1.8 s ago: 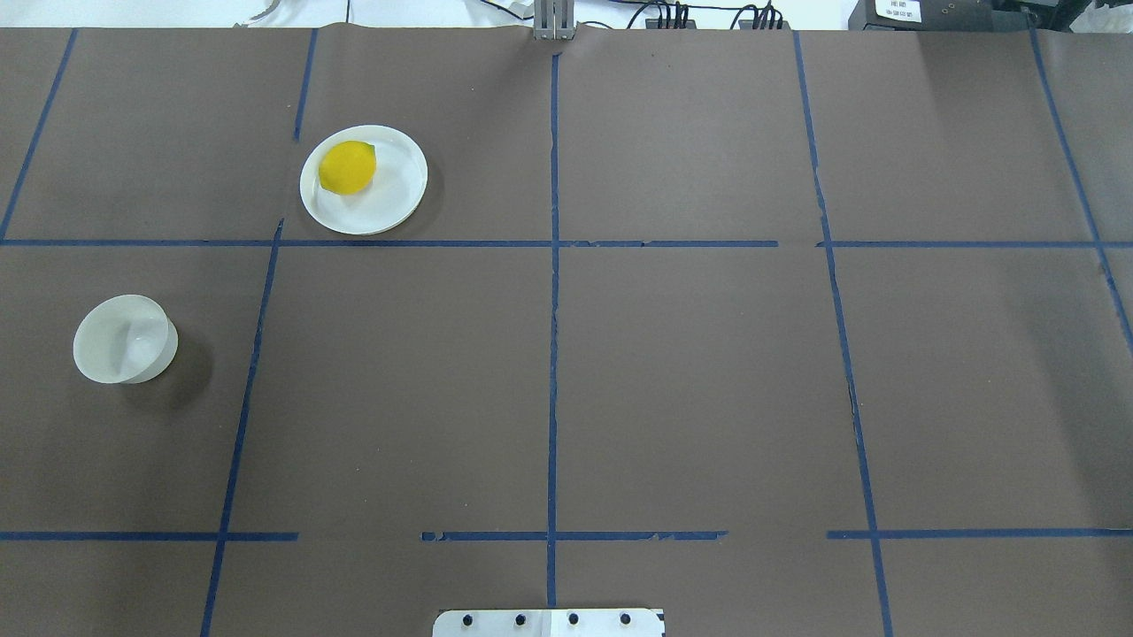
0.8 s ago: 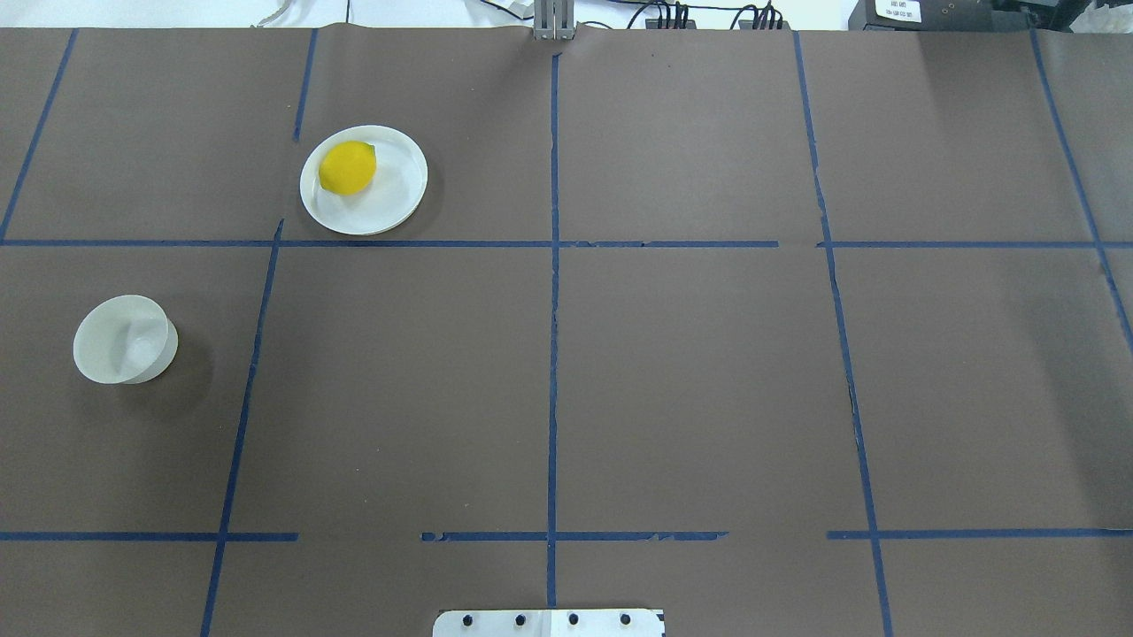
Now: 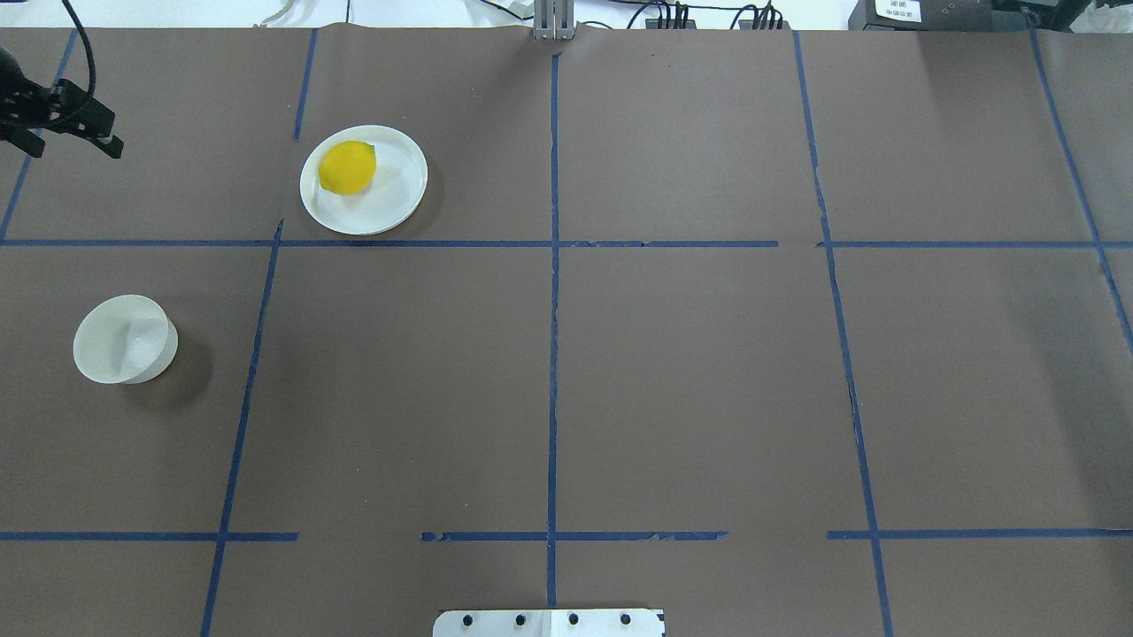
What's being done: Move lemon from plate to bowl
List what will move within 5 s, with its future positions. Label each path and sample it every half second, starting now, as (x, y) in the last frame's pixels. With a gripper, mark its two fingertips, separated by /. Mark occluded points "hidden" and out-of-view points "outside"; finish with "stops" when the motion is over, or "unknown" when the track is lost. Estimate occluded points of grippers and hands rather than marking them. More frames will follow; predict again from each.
yellow lemon: (347, 168) (347, 168) (347, 168) (347, 168) (347, 168) (347, 168) (347, 168) (346, 168) (344, 167) (334, 146) (269, 157)
robot's left gripper: (44, 151)/(116, 153) (128, 171)/(199, 176) (218, 180)/(286, 183) (276, 154)/(340, 154) (300, 148)/(361, 149) (312, 156)/(371, 157) (316, 169)/(373, 171) (317, 172)/(374, 174) (326, 173)/(370, 175) (315, 152)/(359, 153) (251, 156)/(300, 156)

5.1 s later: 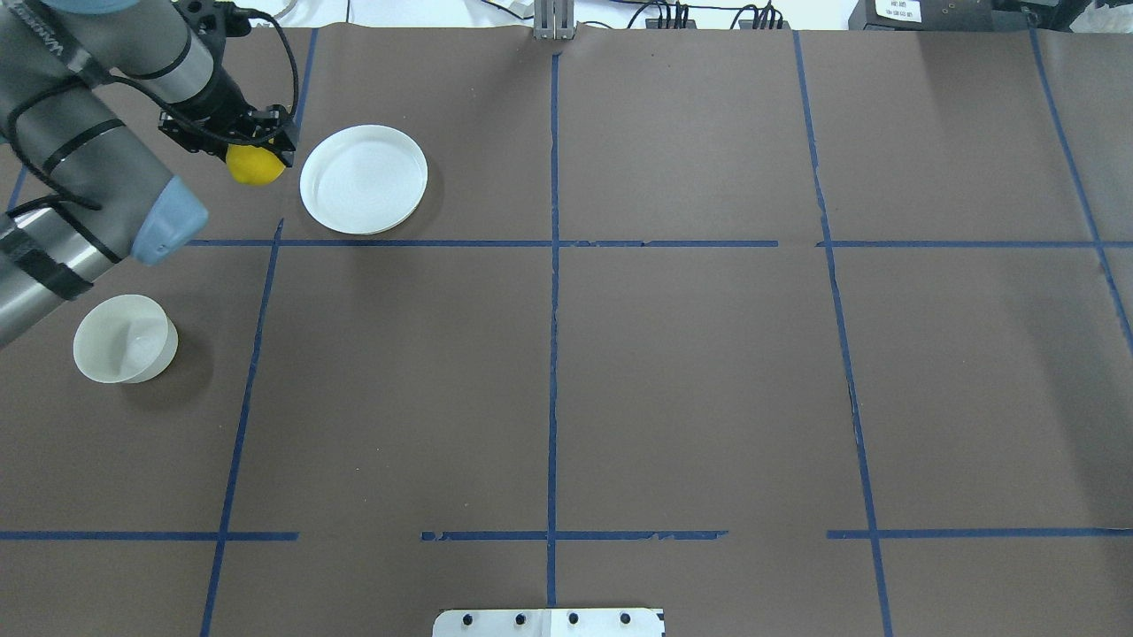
yellow lemon: (257, 159) (155, 242) (112, 314) (113, 337) (127, 343) stops
robot's left gripper: (235, 164)/(285, 164) (136, 237)/(189, 237) (88, 327)/(141, 324) (76, 352)/(128, 349) (66, 352)/(135, 349) (62, 343)/(129, 346) outside/(38, 281) outside outside outside outside

